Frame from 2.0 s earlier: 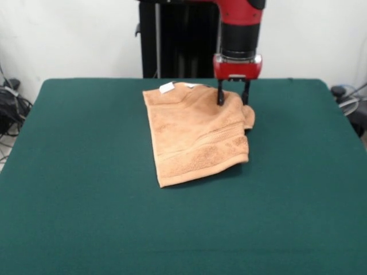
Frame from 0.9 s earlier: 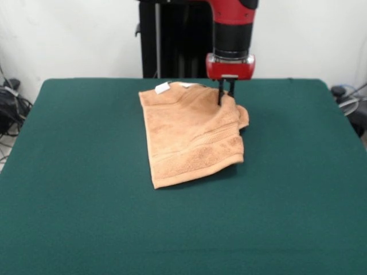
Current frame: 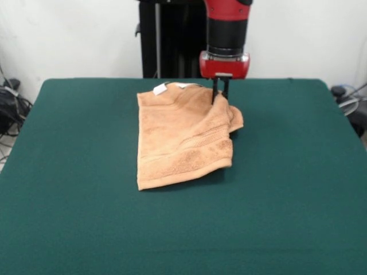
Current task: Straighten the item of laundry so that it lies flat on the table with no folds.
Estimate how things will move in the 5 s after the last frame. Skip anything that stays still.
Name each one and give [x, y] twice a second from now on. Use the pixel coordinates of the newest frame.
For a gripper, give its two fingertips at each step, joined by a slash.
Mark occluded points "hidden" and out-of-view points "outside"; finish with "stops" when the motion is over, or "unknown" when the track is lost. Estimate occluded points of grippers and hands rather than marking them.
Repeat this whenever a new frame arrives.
orange towel: [185, 134] [174, 136] [161, 140] [156, 142] [154, 143] [155, 143] stops
gripper: [222, 104]/[222, 104] [214, 106]/[213, 106] [203, 113]/[202, 113] [198, 115]/[197, 115] [198, 115]/[198, 115] [199, 115]/[199, 115] [200, 115]/[200, 115] [201, 115]/[200, 115] [206, 115]/[199, 115] [204, 115]/[204, 115] [207, 115]/[201, 115]

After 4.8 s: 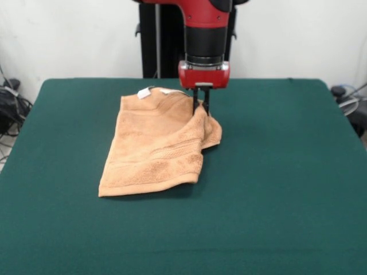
orange towel: [157, 144] [158, 144] [158, 144] [158, 144] [158, 144] [158, 144] [159, 144] [161, 143] [164, 142] [167, 141] [168, 140]
gripper: [204, 115]/[204, 115] [217, 115]/[198, 115] [215, 111]/[196, 111] [213, 110]/[194, 110] [207, 123]/[187, 122] [204, 133]/[183, 132] [204, 143]/[183, 142] [210, 153]/[190, 153] [212, 153]/[192, 153] [216, 135]/[196, 135] [226, 129]/[207, 129]

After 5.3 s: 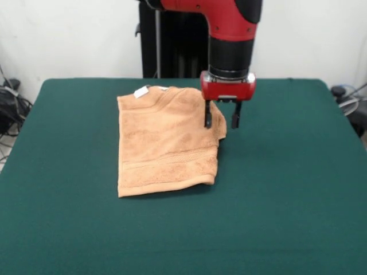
gripper: [233, 126]/[213, 126] [232, 140]/[212, 141] [221, 157]/[201, 156] [211, 173]/[189, 172] [207, 181]/[185, 180] [212, 181]/[191, 180] [234, 180]/[212, 180] [241, 179]/[219, 179] [241, 180]/[219, 179] [230, 181]/[209, 181] [217, 183]/[196, 182]

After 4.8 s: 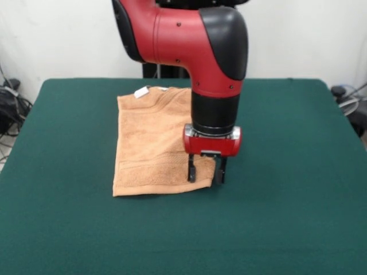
orange towel: [167, 142] [167, 142] [167, 142] [167, 142] [167, 142] [167, 142] [167, 142] [166, 142] [156, 140] [133, 135] [127, 134]
gripper: [219, 182]/[198, 181] [218, 183]/[196, 182] [218, 183]/[197, 182] [218, 183]/[197, 182] [218, 184]/[197, 183] [205, 183]/[205, 183] [205, 183]/[205, 183] [205, 183]/[205, 183] [181, 183]/[181, 183] [129, 177]/[129, 177] [119, 177]/[119, 177]

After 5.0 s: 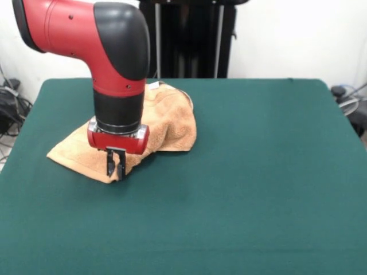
orange towel: [127, 134] [127, 134] [128, 135] [129, 137] [128, 139] [127, 140] [127, 141] [127, 144] stops
gripper: [119, 177]/[119, 177] [119, 178]/[119, 178] [121, 179]/[121, 179] [124, 184]/[124, 184] [123, 188]/[123, 188] [122, 189]/[122, 189] [121, 189]/[120, 189] [123, 188]/[121, 188] [143, 199]/[119, 199] [150, 198]/[126, 198] [173, 178]/[150, 179]

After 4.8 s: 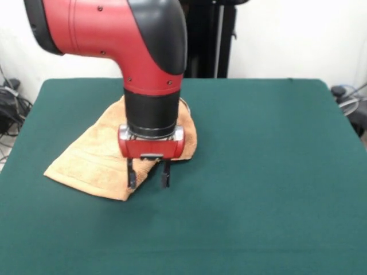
gripper: [162, 188]/[138, 188] [189, 165]/[167, 167] [201, 153]/[180, 155] [202, 139]/[181, 141] [200, 127]/[179, 129] [205, 128]/[185, 130] [211, 135]/[192, 137] [206, 138]/[188, 140] [206, 141]/[187, 143] [193, 145]/[193, 145] [193, 144]/[193, 144]

